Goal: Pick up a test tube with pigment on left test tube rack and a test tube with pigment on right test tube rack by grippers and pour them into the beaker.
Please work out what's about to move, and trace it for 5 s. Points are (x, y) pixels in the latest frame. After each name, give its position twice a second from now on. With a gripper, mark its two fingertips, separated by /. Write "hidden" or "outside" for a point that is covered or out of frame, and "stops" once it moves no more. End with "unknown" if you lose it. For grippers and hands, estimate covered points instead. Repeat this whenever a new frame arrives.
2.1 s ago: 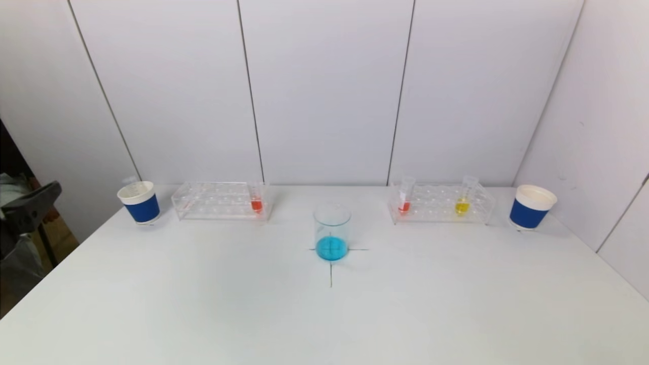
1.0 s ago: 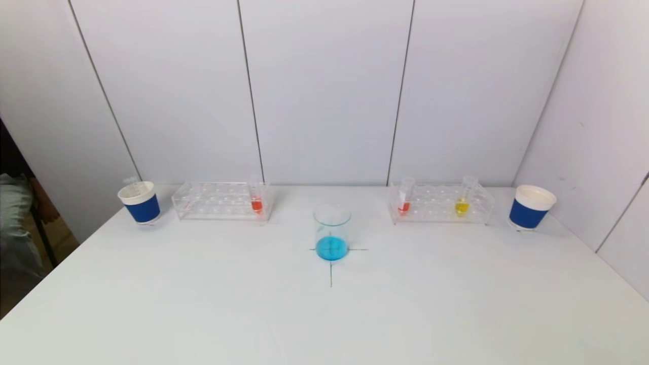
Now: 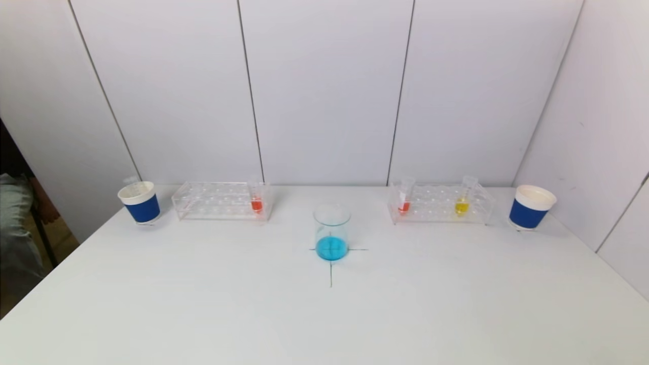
robot's right gripper: outside outside outside outside (610, 138)/outside (488, 155)/(557, 152) (433, 180)/(492, 177) (408, 196)/(460, 195) (404, 199)/(452, 200) (404, 193)/(450, 195) (402, 187)/(447, 189)

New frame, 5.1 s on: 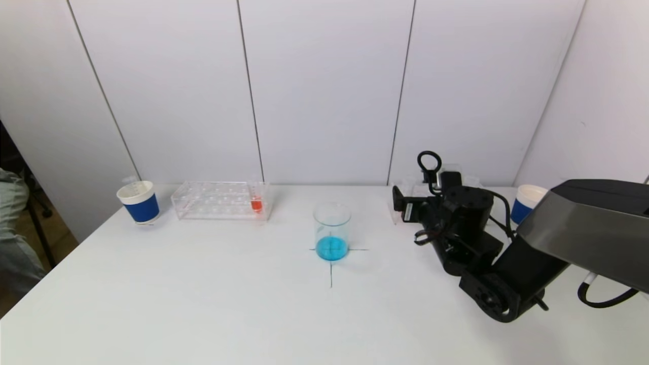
robot's right gripper: (401, 185)/(446, 188) (397, 180)/(441, 183) (395, 178)/(437, 181) (393, 176)/(434, 180) (391, 177)/(432, 180) (391, 176)/(431, 179) (391, 177)/(431, 181) (390, 179)/(430, 182) (391, 179)/(430, 182) (396, 179)/(425, 182) (405, 180)/(415, 181)

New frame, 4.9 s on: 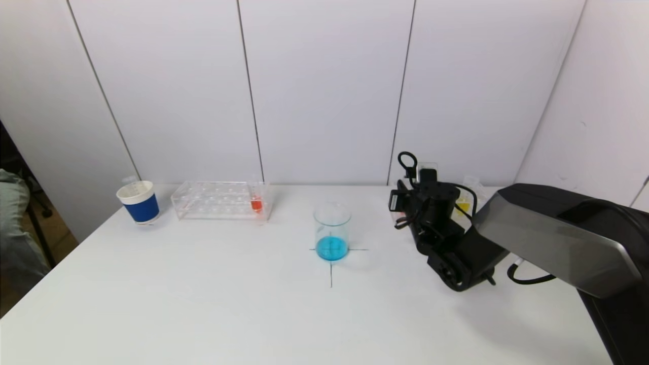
test tube with red pigment: (406, 197) (406, 197) (406, 193) (409, 186) (411, 172) (412, 146) (396, 124) (378, 130) (361, 132) (345, 136) (344, 148)
robot's right gripper: (405, 180)/(415, 181) (405, 180)/(415, 181) (406, 177)/(416, 178) (408, 169)/(418, 169) (411, 155)/(422, 155) (411, 125)/(423, 124) (392, 102)/(403, 99) (361, 111)/(370, 104) (345, 122)/(352, 112) (332, 130)/(337, 119) (329, 142)/(333, 130)

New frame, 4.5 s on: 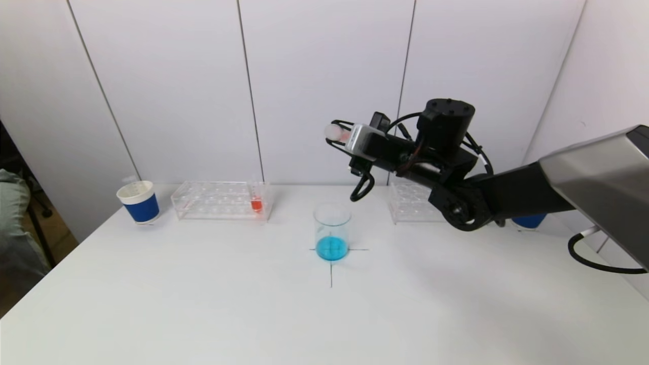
test tube with red pigment: (344, 136) (344, 149) (344, 162) (344, 175) (344, 179) (345, 180) (347, 176) (349, 172) (348, 169) (348, 164) (356, 148)
robot's right gripper: (331, 131)/(336, 120) (329, 143)/(333, 131) (336, 165)/(339, 154) (335, 178)/(337, 167) (335, 184)/(336, 174) (338, 185)/(337, 175) (341, 179)/(340, 170) (342, 174)/(340, 166) (339, 172)/(337, 164) (339, 171)/(337, 163) (340, 161)/(339, 151)

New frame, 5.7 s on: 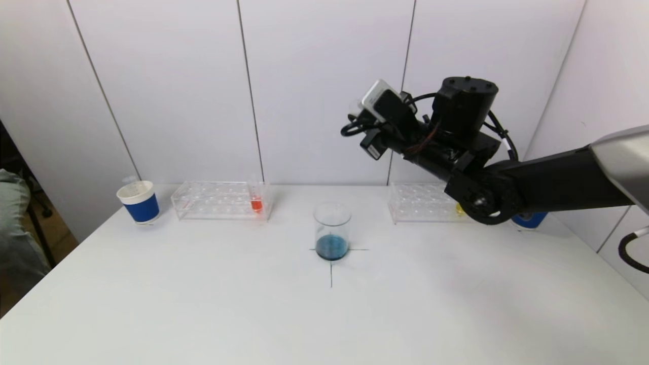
test tube with red pigment: (368, 124) (405, 81) (486, 55) (556, 63) (605, 86) (599, 115) (573, 147) (553, 169) (545, 176) (538, 183) (534, 189)
robot's right gripper: (356, 107)/(365, 98) (393, 57)/(406, 52) (476, 24)/(492, 21) (599, 13)/(619, 12) (624, 52)/(642, 54) (596, 94)/(612, 96) (574, 126)/(588, 128) (557, 148)/(570, 151) (547, 154)/(559, 156) (540, 163)/(552, 165) (537, 170)/(549, 172)

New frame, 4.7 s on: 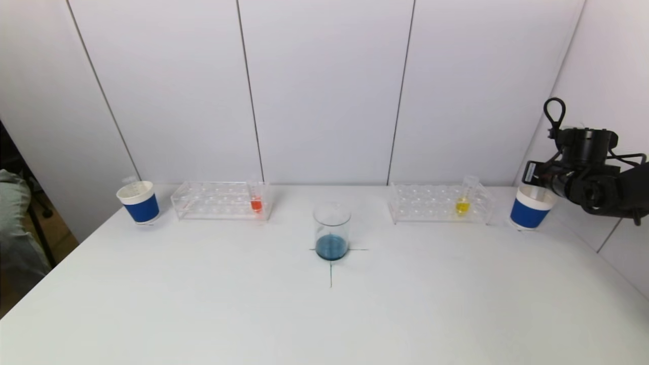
test tube with red pigment: (535, 187) (534, 190) (533, 191) (531, 199) stops
robot's right gripper: (538, 167)/(550, 169) (538, 171)/(549, 173) (537, 171)/(551, 174) (526, 167)/(566, 175) (526, 153)/(577, 163) (547, 136)/(612, 146) (648, 161)/outside outside outside outside outside

